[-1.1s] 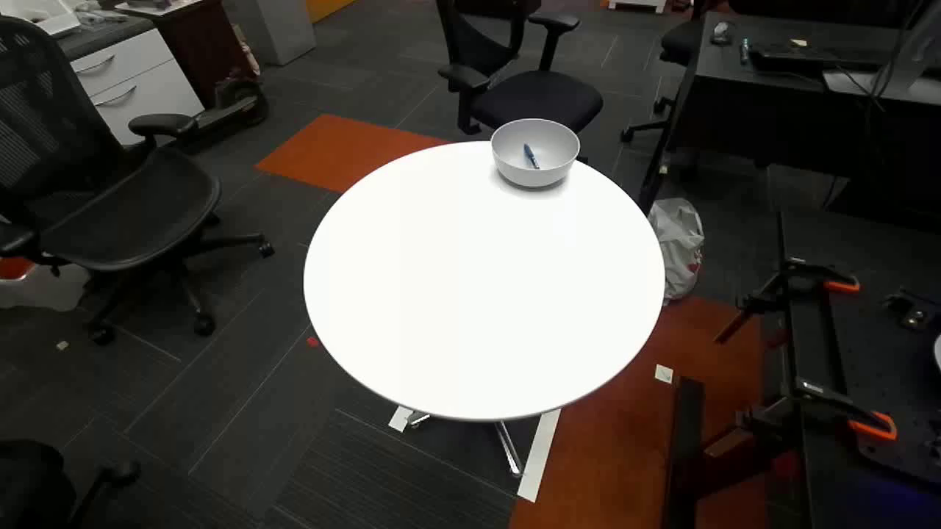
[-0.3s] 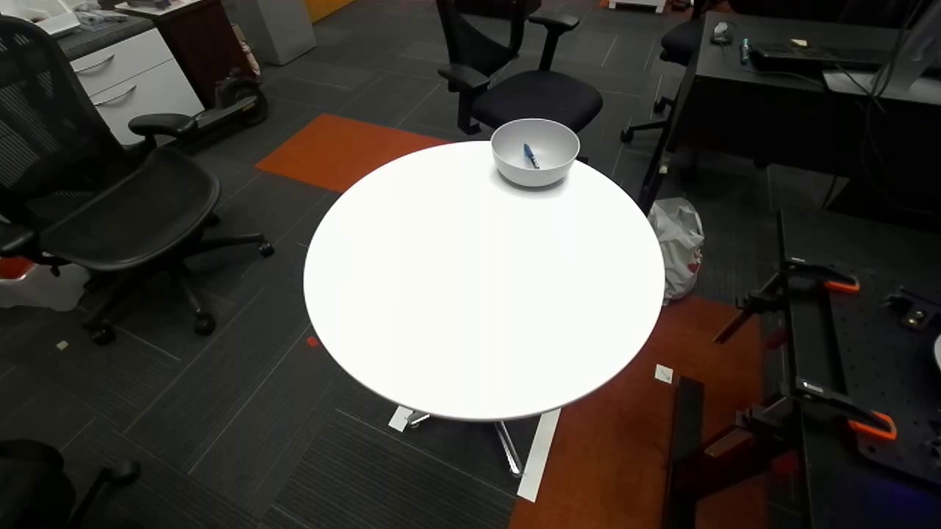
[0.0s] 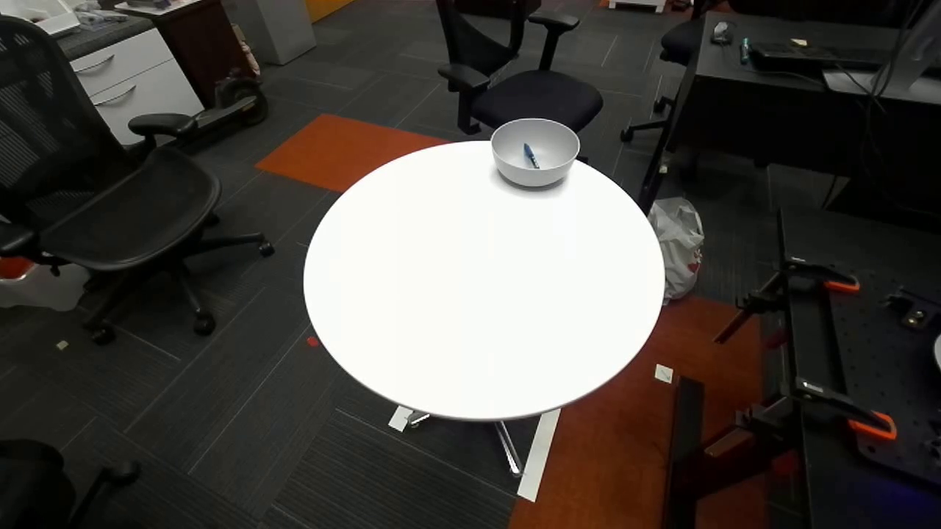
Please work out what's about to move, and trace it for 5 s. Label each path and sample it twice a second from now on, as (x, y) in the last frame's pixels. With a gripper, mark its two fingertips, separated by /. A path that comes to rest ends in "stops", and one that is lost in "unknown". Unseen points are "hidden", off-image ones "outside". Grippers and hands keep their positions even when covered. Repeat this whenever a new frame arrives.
blue pen: (532, 159) (532, 159) (532, 159) (532, 159) (532, 159) (532, 159) (532, 159) (532, 159) (529, 139) (512, 116) (477, 145)
gripper: outside/(790, 16) (671, 34)/(632, 50) (579, 96)/(535, 105) (566, 120)/(520, 128) (561, 134)/(516, 139) (563, 143)/(519, 148) (557, 154)/(515, 161) (544, 164)/(524, 167) (534, 153)/(528, 154) (511, 84)/(505, 85) (462, 112)/(454, 114)

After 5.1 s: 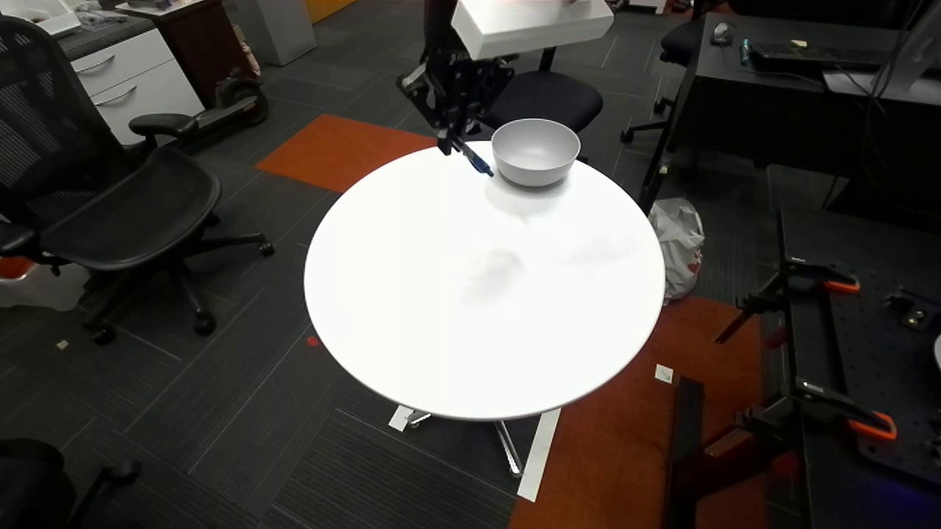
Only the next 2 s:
blue pen: (468, 153) (472, 233) (463, 259) (459, 271) (457, 279)
gripper: (452, 144)/(445, 146) (456, 233)/(451, 238) (454, 259)/(450, 264) (450, 234)/(431, 259) (454, 217)/(427, 256)

